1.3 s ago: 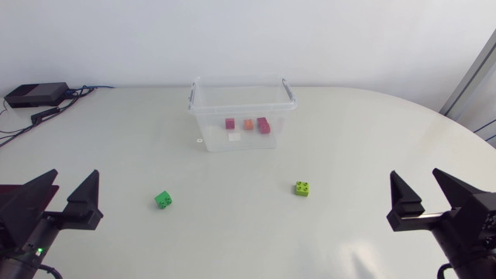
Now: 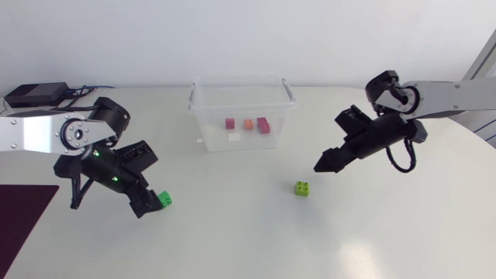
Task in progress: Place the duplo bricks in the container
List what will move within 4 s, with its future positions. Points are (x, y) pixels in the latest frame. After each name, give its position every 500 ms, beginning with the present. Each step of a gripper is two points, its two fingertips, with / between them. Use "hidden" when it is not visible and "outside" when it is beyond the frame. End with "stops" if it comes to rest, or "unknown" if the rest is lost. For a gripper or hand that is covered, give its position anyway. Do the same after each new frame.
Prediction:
green duplo brick: (164, 200) (164, 200) (164, 201) (164, 201) hidden hidden hidden hidden (241, 132)
lime duplo brick: (302, 188) (299, 191) (284, 134) (261, 104) (250, 113) (242, 130) (238, 141) stops
left gripper: (151, 191)/(162, 207) (160, 195)/(167, 205) (198, 105)/(197, 113) (157, 149)/(165, 169) (170, 135)/(177, 153) (203, 96)/(205, 108) (188, 82)/(195, 89) (100, 103)/(130, 109) (12, 124)/(64, 129)
right gripper: (315, 170)/(317, 166) (301, 194)/(306, 183) (284, 142)/(290, 130) (259, 106)/(259, 94) (282, 128)/(290, 108) (319, 162)/(337, 133) (351, 180)/(381, 149) (379, 174)/(417, 154) (406, 167)/(454, 159)

